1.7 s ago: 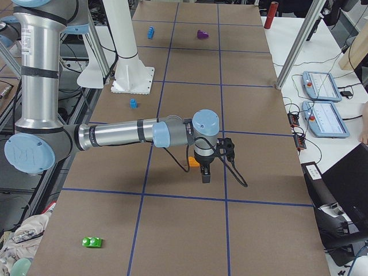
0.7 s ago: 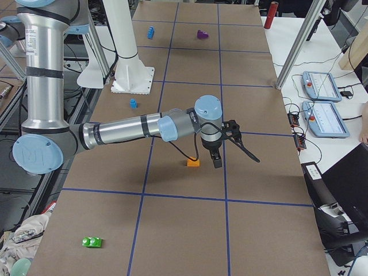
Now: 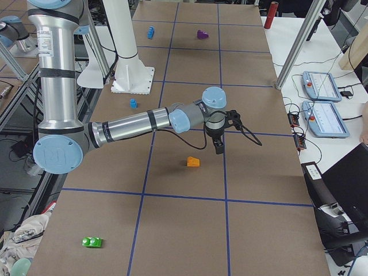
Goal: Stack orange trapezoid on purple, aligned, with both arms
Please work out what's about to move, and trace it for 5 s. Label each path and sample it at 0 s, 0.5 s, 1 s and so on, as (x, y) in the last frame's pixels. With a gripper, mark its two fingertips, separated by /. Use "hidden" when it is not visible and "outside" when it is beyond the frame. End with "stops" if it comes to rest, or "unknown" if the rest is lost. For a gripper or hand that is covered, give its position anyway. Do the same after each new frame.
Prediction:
purple trapezoid block: (202, 34) (202, 34) (203, 35) (203, 35) (203, 35) (205, 42) (206, 57) (206, 70) (204, 76) (202, 81) (201, 82)
robot's left gripper: outside/(207, 0) (204, 11)/(204, 15) (202, 27)/(202, 32) (200, 33)/(201, 37) (200, 36)/(200, 38) (205, 38)/(205, 40) (205, 55)/(204, 57) (203, 70)/(203, 73) (199, 79)/(198, 82) stops

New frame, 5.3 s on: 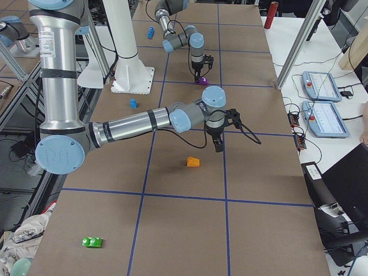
orange trapezoid block: (193, 162) (193, 162) (193, 162) (193, 162) (193, 162) (193, 162) (193, 162) (193, 162) (193, 162) (195, 157) (198, 142)
robot's left gripper: (199, 80)/(198, 83) (199, 78)/(198, 84) (203, 68)/(201, 76) (208, 40)/(203, 46) (212, 16)/(207, 21) (212, 12)/(207, 16) stops
robot's right gripper: (212, 135)/(218, 151) (212, 135)/(218, 151) (210, 138)/(215, 154) (203, 143)/(205, 159) (197, 147)/(198, 163) (193, 152)/(195, 167) (195, 151)/(197, 166) (195, 155)/(196, 167) (192, 157)/(194, 166) (193, 158)/(194, 163) (200, 140)/(201, 145)

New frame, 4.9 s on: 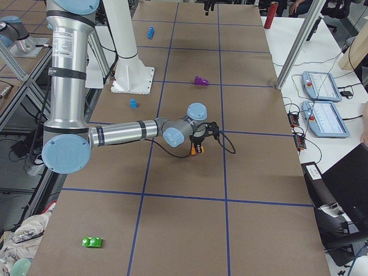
orange trapezoid block: (197, 150) (200, 123) (204, 96) (202, 77) (201, 71) (201, 73) (200, 75) stops
robot's right gripper: (197, 147)/(198, 152) (208, 119)/(209, 123) (206, 93)/(207, 97) (201, 74)/(201, 78) (200, 70)/(200, 73) (201, 72)/(201, 75) (201, 73)/(201, 76) stops

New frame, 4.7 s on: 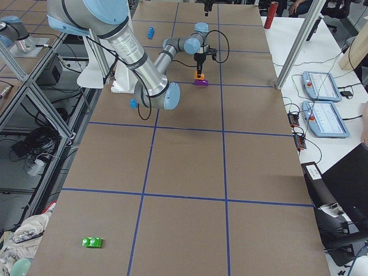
robot's left gripper: (210, 12)/(207, 17) (210, 12)/(207, 17) (210, 12)/(207, 17) (210, 12)/(207, 17) (210, 12)/(207, 17) (210, 12)/(207, 17) (210, 12)/(207, 17) (210, 12)/(206, 16) (208, 7)/(206, 12) outside/(208, 3) outside
robot's right gripper: (199, 75)/(199, 78) (198, 75)/(198, 78) (198, 76)/(198, 78) (197, 76)/(197, 79) (196, 77)/(196, 80) (196, 76)/(196, 81) (200, 71)/(200, 78) (213, 66)/(213, 74) (221, 77)/(224, 86) (225, 113)/(231, 126) (215, 148)/(223, 164)

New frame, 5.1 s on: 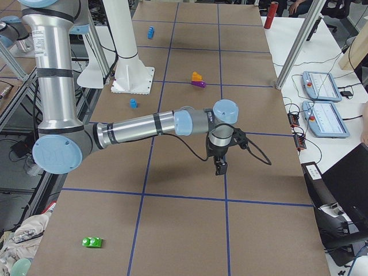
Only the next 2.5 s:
robot's right gripper: (210, 157)/(217, 174) (198, 173)/(203, 191) (200, 171)/(204, 190) (201, 170)/(206, 189) stops

